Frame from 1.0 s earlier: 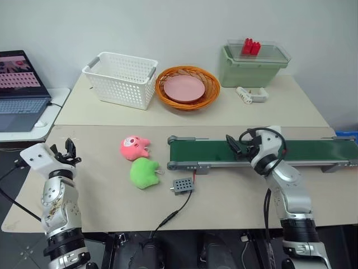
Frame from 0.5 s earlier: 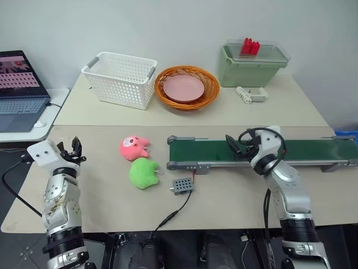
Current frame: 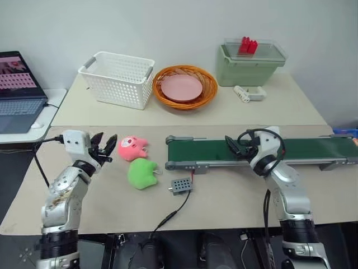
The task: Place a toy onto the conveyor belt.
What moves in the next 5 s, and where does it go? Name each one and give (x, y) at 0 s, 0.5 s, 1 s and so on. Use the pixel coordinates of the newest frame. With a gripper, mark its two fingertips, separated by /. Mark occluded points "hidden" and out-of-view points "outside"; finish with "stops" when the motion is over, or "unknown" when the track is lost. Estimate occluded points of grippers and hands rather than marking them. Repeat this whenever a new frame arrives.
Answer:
green plush toy: (143, 173) (144, 173) (144, 173) (145, 173) (148, 171) (149, 171) (147, 172) (148, 172) (146, 163) (144, 151) (159, 134)
left gripper: (103, 132)/(116, 134) (117, 145)/(127, 147) (127, 161)/(133, 161) (136, 173)/(139, 172) (138, 170)/(141, 169) (137, 169)/(140, 168) (140, 169)/(143, 168) (141, 170)/(144, 168) (139, 163)/(142, 162) (137, 154)/(140, 153) (148, 133)/(155, 134)
right gripper: (225, 136)/(227, 140) (229, 134)/(224, 142) (233, 131)/(221, 144) (222, 132)/(208, 154) (207, 166)/(202, 191) (215, 171)/(213, 197) (211, 171)/(208, 197) (209, 169)/(206, 194) (209, 169)/(206, 194) (210, 168)/(205, 194) (208, 165)/(202, 189)

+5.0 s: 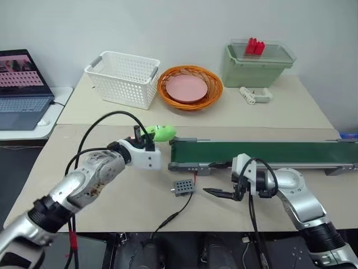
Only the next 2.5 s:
green plush toy: (159, 134) (171, 141) (183, 147) (189, 146) (201, 145) (229, 145)
left gripper: (148, 133)/(155, 134) (160, 141)/(167, 141) (173, 148)/(178, 148) (179, 145)/(184, 146) (188, 137)/(185, 153) (164, 130)/(167, 148)

